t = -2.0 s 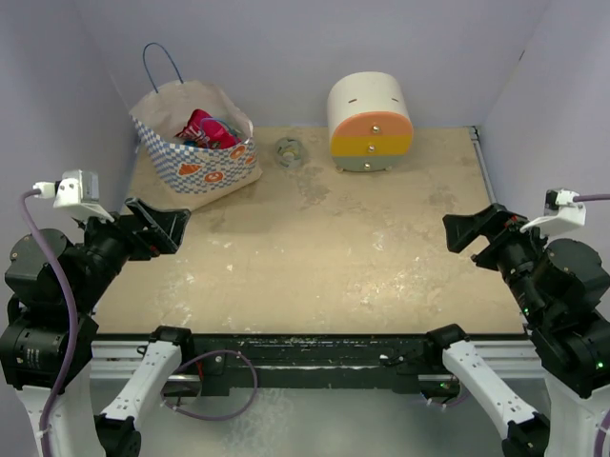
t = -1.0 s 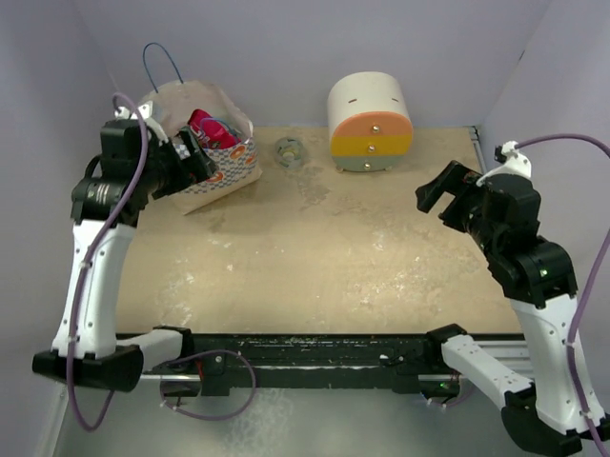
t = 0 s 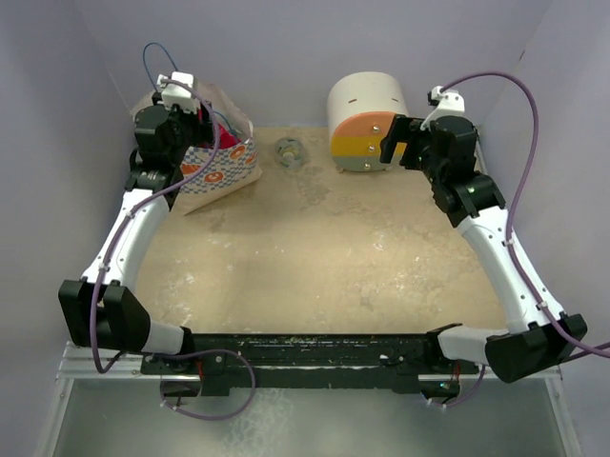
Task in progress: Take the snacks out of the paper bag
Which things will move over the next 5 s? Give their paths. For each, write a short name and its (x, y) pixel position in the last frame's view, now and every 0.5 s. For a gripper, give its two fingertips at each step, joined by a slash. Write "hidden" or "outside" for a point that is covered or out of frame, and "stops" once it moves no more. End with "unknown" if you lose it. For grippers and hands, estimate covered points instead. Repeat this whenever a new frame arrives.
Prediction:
checkered paper bag: (197, 148) (197, 148) (205, 157) (234, 203) (252, 224) stops
red REAL crisps bag: (208, 132) (208, 132) (221, 144) (241, 185) (254, 208) (259, 209) stops
robot's left gripper: (185, 109)/(211, 114) (211, 118)/(211, 118) (238, 168)/(238, 168) (301, 216)/(301, 216) (351, 231)/(361, 234) (263, 203)/(293, 219) (203, 172)/(245, 180) (171, 164)/(209, 159) (153, 174)/(182, 160) (166, 152)/(182, 146) (174, 134)/(174, 134)
robot's right gripper: (383, 141)/(420, 144) (372, 151)/(405, 153) (363, 180)/(392, 186) (363, 193)/(393, 200) (383, 186)/(416, 194) (372, 184)/(403, 187) (364, 177)/(394, 180) (364, 178)/(393, 182) (362, 184)/(391, 186) (362, 186)/(390, 188) (355, 187)/(383, 188)

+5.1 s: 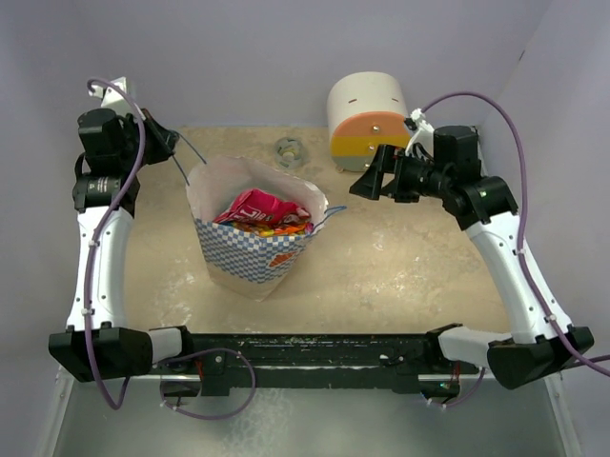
red REAL crisps bag: (261, 209) (254, 204) (250, 202) (250, 205) (253, 207) (256, 209) (258, 212) (262, 210) (294, 189) (381, 146) (378, 187)
orange Fox's candy packet: (274, 228) (269, 227) (263, 226) (262, 228) (266, 231) (268, 233) (270, 234) (269, 234) (261, 230) stops
green Fox's candy packet: (267, 235) (267, 238) (263, 239) (262, 244) (265, 246) (267, 247) (268, 249) (268, 249) (265, 247) stops
robot's left gripper: (175, 134)/(175, 134) (181, 120)/(181, 120) (210, 122)/(210, 122) (215, 128)/(215, 128) (219, 135)/(219, 135) (219, 143)/(219, 143) (219, 146)/(219, 146) (216, 154)/(216, 154) (215, 163)/(215, 163) (215, 169)/(215, 169) (217, 170)/(217, 170)
robot's right gripper: (352, 188)/(379, 190) (306, 213)/(330, 208) (296, 230)/(321, 220) (285, 252)/(309, 231) (280, 217)/(294, 181) (265, 230)/(267, 196) (262, 215)/(262, 214) (258, 195)/(258, 195) (307, 163)/(307, 163) (415, 118)/(415, 118) (374, 162)/(374, 162)

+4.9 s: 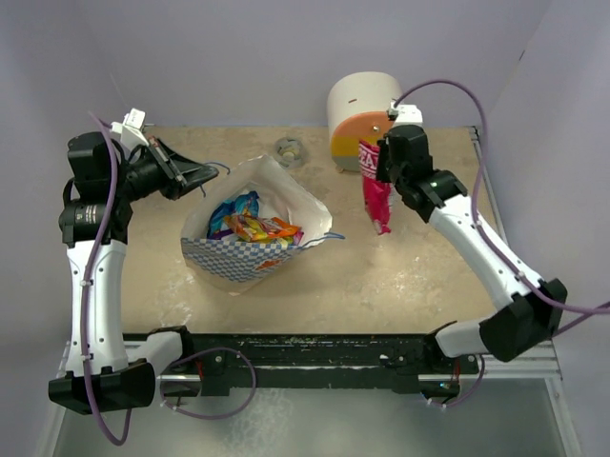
checkered paper bag: (254, 226) (255, 226) (256, 227) (258, 228) (258, 228) (248, 229) (237, 230) (237, 238) (244, 260) stops
red REAL crisps bag: (376, 186) (387, 196) (397, 207) (397, 209) (393, 228) stops
orange Fox's candy packet: (262, 228) (263, 228) (264, 229) (266, 229) (266, 230) (258, 231) (250, 232) (249, 236) (261, 250) stops
green Fox's candy packet: (264, 244) (265, 245) (265, 246) (267, 247) (266, 247) (254, 251) (242, 256) (234, 261) (239, 275) stops
purple-pink berry candy packet: (283, 243) (284, 243) (284, 244) (286, 246) (285, 246) (274, 252) (262, 259) (258, 264) (264, 280) (261, 279) hidden
robot's left gripper: (217, 170)/(217, 170) (217, 166)/(217, 166) (217, 164)/(217, 164) (217, 166)/(217, 166) (212, 162)/(212, 162) (201, 149)/(201, 149) (198, 129)/(198, 129) (221, 168)/(221, 168) (221, 183)/(221, 183) stops
robot's right gripper: (382, 161)/(382, 161) (422, 196)/(426, 198) (433, 200)/(453, 208) (380, 179)/(402, 185) (379, 239)/(401, 244) (337, 212)/(360, 209) (292, 240)/(310, 231) (297, 246)/(314, 231) (283, 245)/(288, 217) (242, 279)/(246, 256) (236, 278)/(246, 250)

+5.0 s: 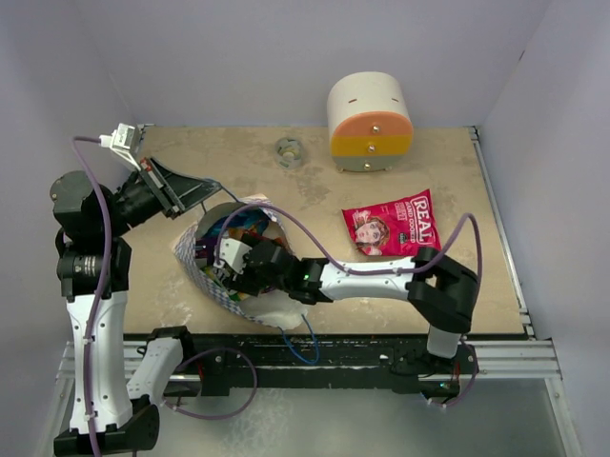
checkered paper bag: (244, 261) (243, 260) (241, 258) (241, 253) (240, 249) (241, 250) (241, 250) (241, 251) (244, 259) (244, 260) (245, 264)
orange Fox's candy packet: (261, 251) (261, 252) (254, 274) (314, 233) (387, 191) (390, 194) (392, 206) (393, 215) stops
robot's left gripper: (219, 183)/(219, 183) (219, 185)/(219, 185) (219, 183)/(219, 183) (220, 188)/(220, 188) (220, 188)/(220, 188) (220, 183)/(220, 183) (222, 184)/(222, 184) (222, 184)/(222, 184) (221, 190)/(221, 190) (223, 202)/(223, 202) (224, 209)/(224, 209)
robot's right gripper: (237, 278)/(247, 251) (240, 255)/(241, 253) (241, 269)/(241, 266) (312, 248)/(313, 245) (400, 191)/(402, 189) (386, 195)/(387, 193) (371, 212)/(372, 211) (373, 225)/(374, 223) (367, 232)/(380, 217) (311, 262)/(316, 240) (245, 289)/(244, 263)

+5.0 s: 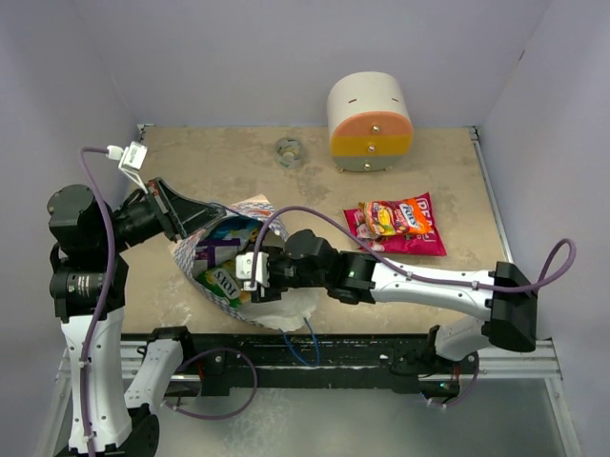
checkered paper bag: (245, 265) (245, 267) (244, 267) (244, 267) (244, 267) (243, 266) (241, 263) (242, 261) (241, 259) (239, 254) (238, 252)
green Fox's candy packet: (234, 280) (232, 277) (232, 273) (232, 272) (234, 274) (238, 279) (264, 283) (327, 250) (397, 199) (402, 194) (393, 216)
robot's left gripper: (224, 209)/(224, 209) (224, 209)/(224, 209) (224, 210)/(224, 210) (224, 209)/(224, 209) (224, 209)/(224, 209) (224, 209)/(224, 209) (224, 204)/(224, 204) (222, 209)/(222, 209) (224, 209)/(224, 209) (224, 201)/(224, 201) (224, 193)/(224, 193)
robot's right gripper: (246, 288)/(245, 263) (255, 298)/(252, 274) (251, 292)/(251, 269) (248, 283)/(250, 267) (238, 295)/(237, 286) (243, 284)/(243, 284) (274, 289)/(274, 289) (339, 251)/(339, 251) (399, 190)/(399, 190) (393, 184)/(393, 184) (390, 200)/(390, 200)

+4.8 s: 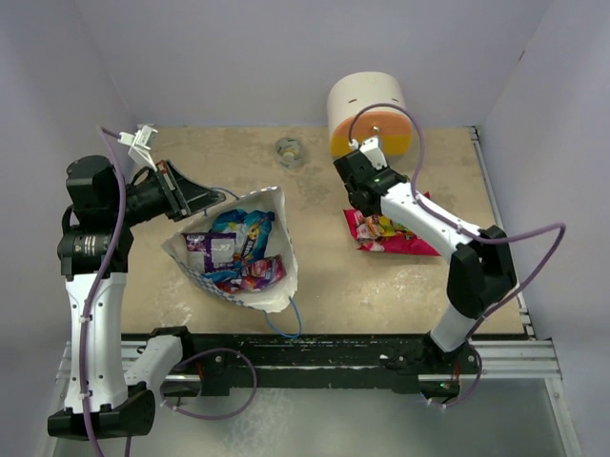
checkered paper bag: (237, 251) (238, 253) (239, 254) (240, 256) (242, 260) stops
robot's left gripper: (224, 195)/(224, 195) (223, 196)/(223, 196) (224, 200)/(224, 200) (224, 214)/(224, 214) (229, 226)/(229, 226) (228, 222)/(228, 222) (228, 220)/(228, 220) (227, 221)/(227, 221) (227, 223)/(227, 223) (222, 219)/(222, 219) (216, 211)/(216, 211)
robot's right gripper: (397, 192)/(397, 192) (385, 204)/(385, 204) (374, 212)/(387, 207) (354, 221)/(377, 214) (281, 271)/(291, 246) (260, 307)/(257, 283) (269, 307)/(263, 284) (254, 297)/(250, 275) (243, 282)/(242, 281) (244, 273)/(244, 273) (255, 263)/(255, 263)

